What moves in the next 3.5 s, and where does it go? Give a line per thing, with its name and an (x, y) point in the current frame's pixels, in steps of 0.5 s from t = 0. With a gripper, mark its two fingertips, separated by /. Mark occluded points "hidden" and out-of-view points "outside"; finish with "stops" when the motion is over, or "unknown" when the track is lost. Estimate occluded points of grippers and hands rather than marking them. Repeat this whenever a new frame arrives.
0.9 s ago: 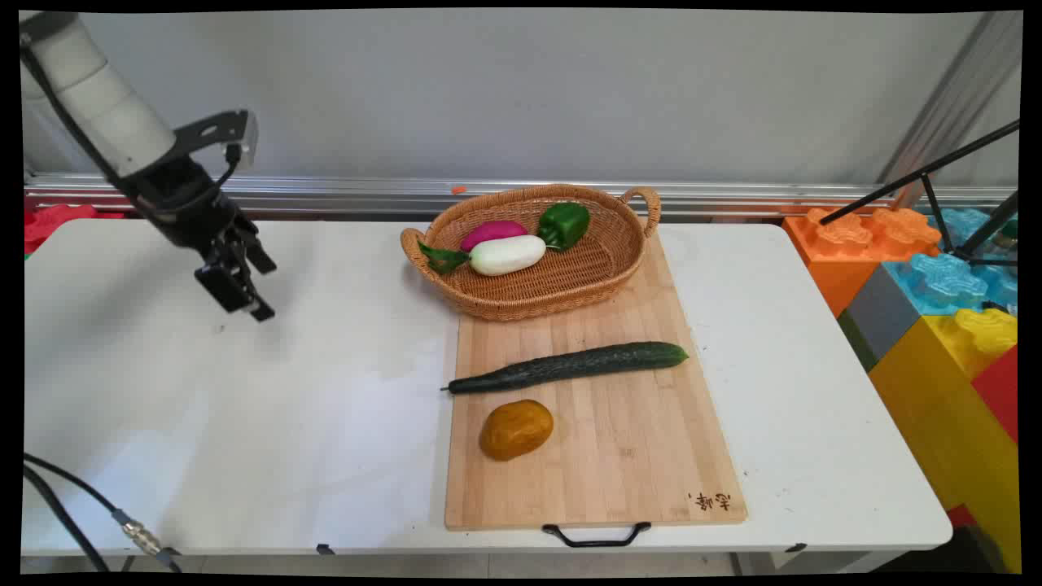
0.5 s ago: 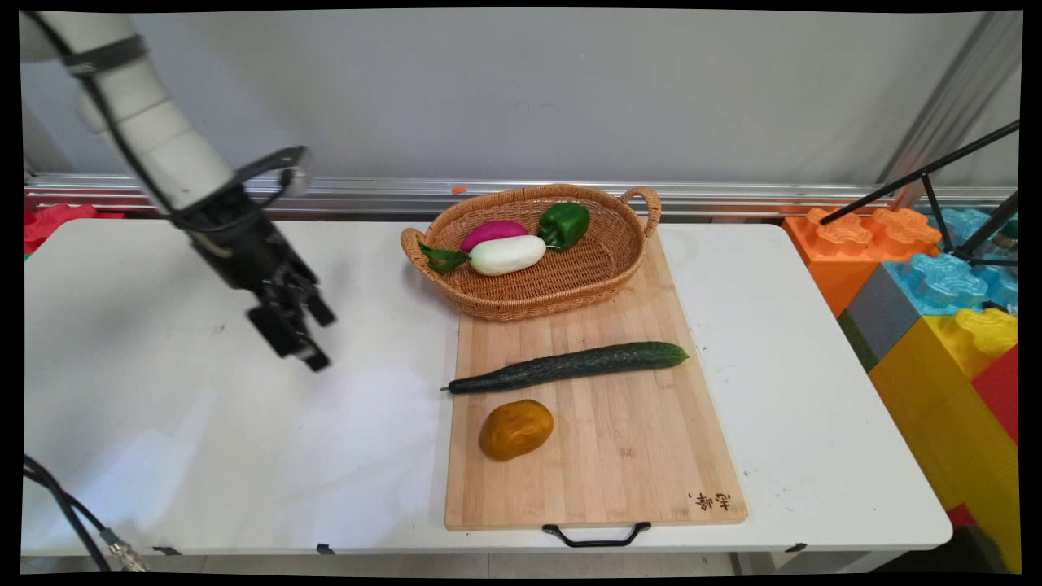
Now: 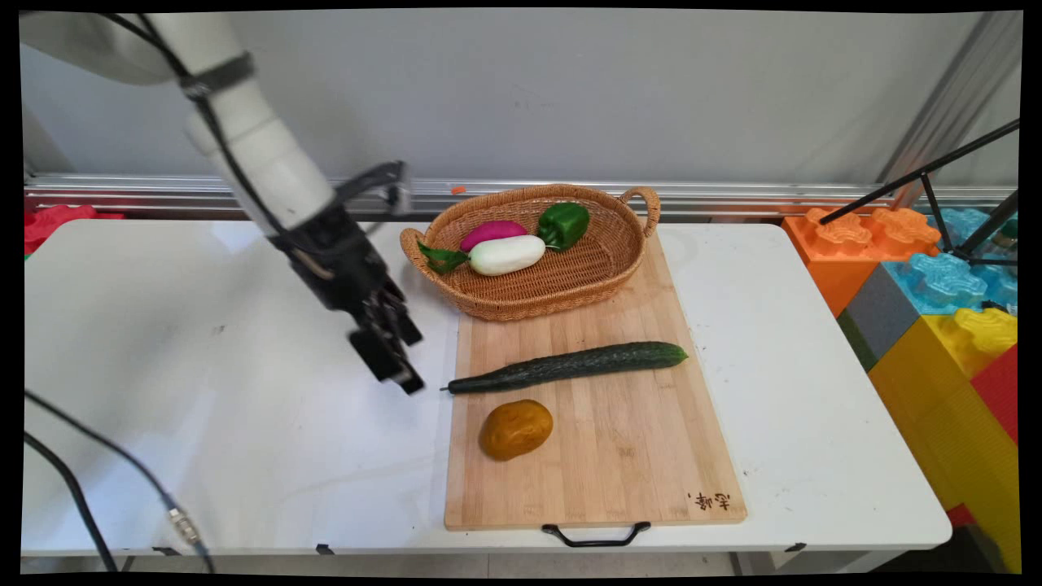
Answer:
yellow-brown potato: (516, 430) (516, 430) (520, 433) (529, 424) (548, 394) (566, 286) (570, 235) (572, 250)
black robot gripper: (415, 387)/(415, 339) (479, 433)/(469, 386) (514, 447)/(498, 402) (543, 443)/(523, 402) (564, 411)/(545, 373) (580, 298)/(563, 266) (584, 245)/(568, 218) (592, 253)/(576, 228)

